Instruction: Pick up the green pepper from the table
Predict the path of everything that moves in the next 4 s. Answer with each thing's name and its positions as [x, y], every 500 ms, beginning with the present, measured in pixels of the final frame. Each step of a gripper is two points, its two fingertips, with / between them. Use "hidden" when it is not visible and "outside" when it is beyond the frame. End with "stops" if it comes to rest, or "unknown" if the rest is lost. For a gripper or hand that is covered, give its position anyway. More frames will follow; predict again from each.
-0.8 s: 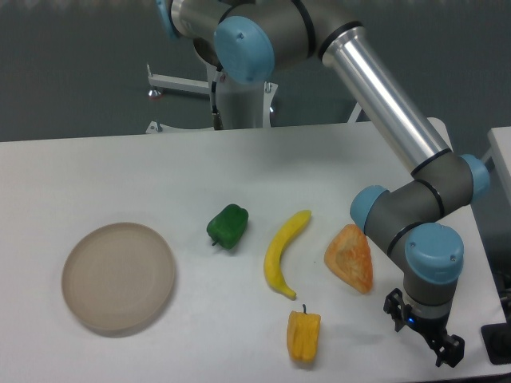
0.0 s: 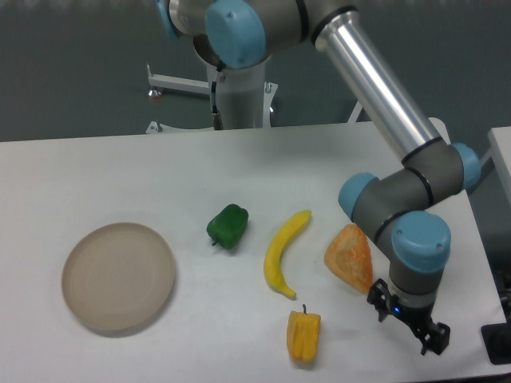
green pepper: [228, 226] [228, 226] [228, 226] [228, 226] [227, 226] [227, 227] [233, 231] [270, 235] [304, 235]
gripper: [426, 353]/[386, 321] [391, 312]/[349, 287] [340, 251]/[301, 229] [276, 224]/[239, 204] [250, 228]/[215, 208] [247, 229]/[213, 209] [238, 231]/[225, 224] [275, 235]/[262, 228] [341, 235]/[328, 226]

